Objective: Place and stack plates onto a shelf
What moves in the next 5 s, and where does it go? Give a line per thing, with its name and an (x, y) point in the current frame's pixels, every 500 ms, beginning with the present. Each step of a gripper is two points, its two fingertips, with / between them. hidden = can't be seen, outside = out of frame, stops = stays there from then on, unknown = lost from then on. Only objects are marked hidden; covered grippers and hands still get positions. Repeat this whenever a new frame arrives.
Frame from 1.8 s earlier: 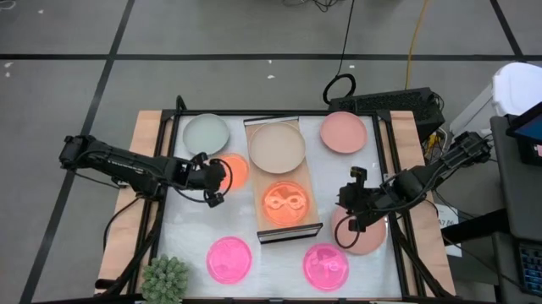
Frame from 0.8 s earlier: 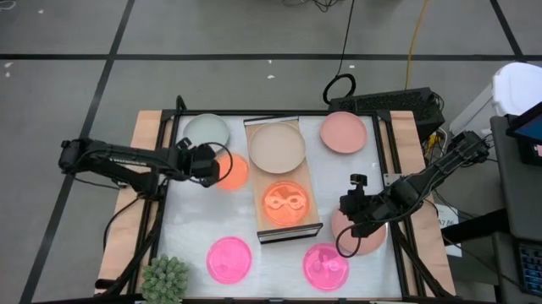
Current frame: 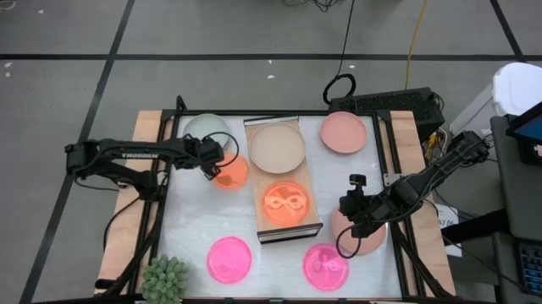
pale green plate: (206, 134) (206, 134) (206, 134) (205, 132) (202, 129) (202, 125) (206, 120) (218, 117) (244, 121) (270, 129) (279, 137)
robot's left gripper: (202, 152)/(208, 160) (201, 150)/(208, 159) (202, 147)/(208, 157) (207, 151)/(209, 154) (209, 153)/(209, 153) (208, 150)/(208, 150) (209, 148)/(209, 148) (216, 146)/(216, 146) (232, 150)/(232, 150) (258, 157)/(258, 157) (263, 161)/(263, 161)

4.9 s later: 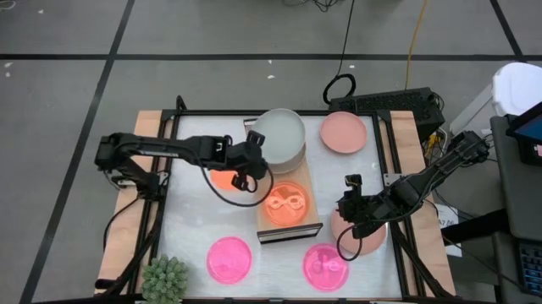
robot's left gripper: (263, 160)/(262, 161) (263, 162)/(262, 165) (262, 163)/(261, 169) (249, 185)/(248, 192) (244, 205)/(242, 213) (242, 197)/(241, 204) stops
robot's right gripper: (336, 209)/(335, 203) (336, 209)/(335, 203) (335, 211)/(335, 205) (335, 234)/(334, 227) (338, 272)/(335, 265) (350, 287)/(347, 280) (348, 290)/(343, 282) (346, 285)/(342, 280) stops

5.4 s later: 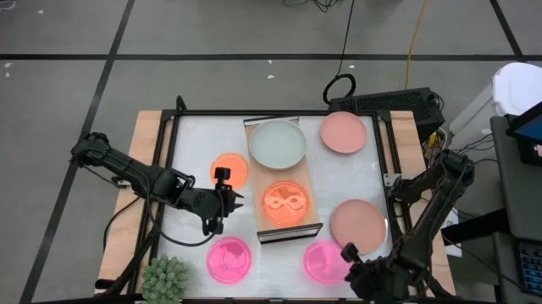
translucent pink plate: (328, 262) (323, 269) (320, 248) (309, 224) (290, 198) (286, 202) stops
robot's left gripper: (243, 197)/(242, 204) (243, 197)/(242, 204) (243, 197)/(242, 204) (242, 198)/(242, 205) (236, 204)/(235, 211) stops
robot's right gripper: (345, 280)/(345, 280) (345, 290)/(345, 290) (342, 270)/(342, 270) (332, 243)/(332, 243) (314, 214)/(314, 214) (307, 214)/(307, 214) (303, 215)/(303, 215) (303, 213)/(303, 213) (303, 211)/(303, 211) (307, 211)/(305, 208) (311, 211)/(308, 206)

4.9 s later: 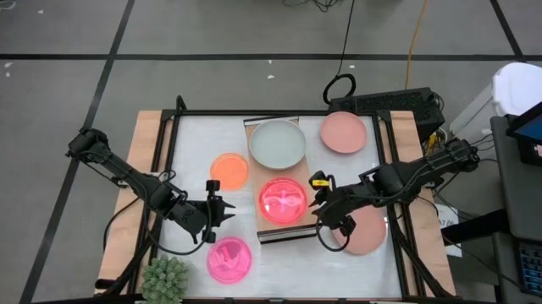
robot's left gripper: (235, 208)/(234, 214) (234, 208)/(233, 215) (234, 209)/(234, 215) (234, 211)/(233, 218) (232, 216)/(231, 223) (229, 226)/(227, 233) (228, 228)/(226, 235) (227, 230)/(225, 237) (225, 235)/(224, 242) (226, 242)/(225, 249) (228, 235)/(227, 248)
robot's right gripper: (311, 211)/(308, 206) (319, 214)/(318, 208) (329, 226)/(327, 220) (333, 231)/(332, 225) (334, 233)/(333, 227) (333, 230)/(332, 224) (337, 234)/(337, 228) (345, 245)/(345, 240) (341, 248)/(342, 243) stops

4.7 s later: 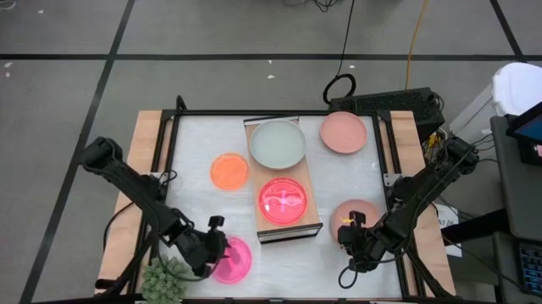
translucent pink plate: (229, 260) (229, 260) (229, 260) (228, 259) (227, 258) (227, 259) (228, 259) (229, 254) (239, 224) (255, 202) (270, 193)
robot's left gripper: (230, 248)/(228, 257) (223, 228)/(225, 240) (220, 231)/(222, 242) (215, 231)/(219, 241) (217, 233)/(221, 242) (217, 239)/(219, 243) (218, 241)/(218, 241) (221, 234)/(221, 235) (228, 204)/(228, 204) (241, 176)/(241, 176) (255, 164)/(255, 164)

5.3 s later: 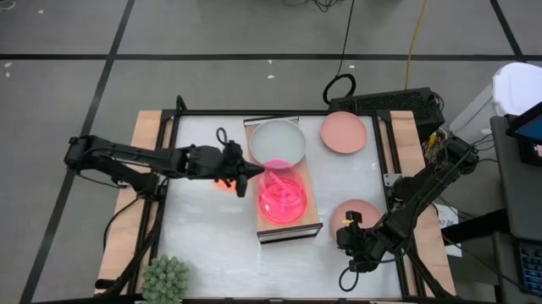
translucent pink plate: (279, 187) (283, 195) (282, 197) stops
robot's left gripper: (263, 169)/(263, 169) (267, 178)/(267, 178) (265, 180)/(266, 181) (264, 177)/(266, 181) (261, 182)/(263, 188) (250, 199)/(251, 206) (249, 204)/(249, 211) stops
robot's right gripper: (338, 247)/(338, 242) (338, 247)/(338, 242) (338, 248)/(338, 242) (338, 248)/(338, 242) (339, 249)/(339, 243) (345, 256)/(345, 250) (349, 260)/(349, 255) (352, 257)/(352, 251) (351, 258)/(352, 252) (356, 252)/(356, 247) (359, 248)/(359, 246)

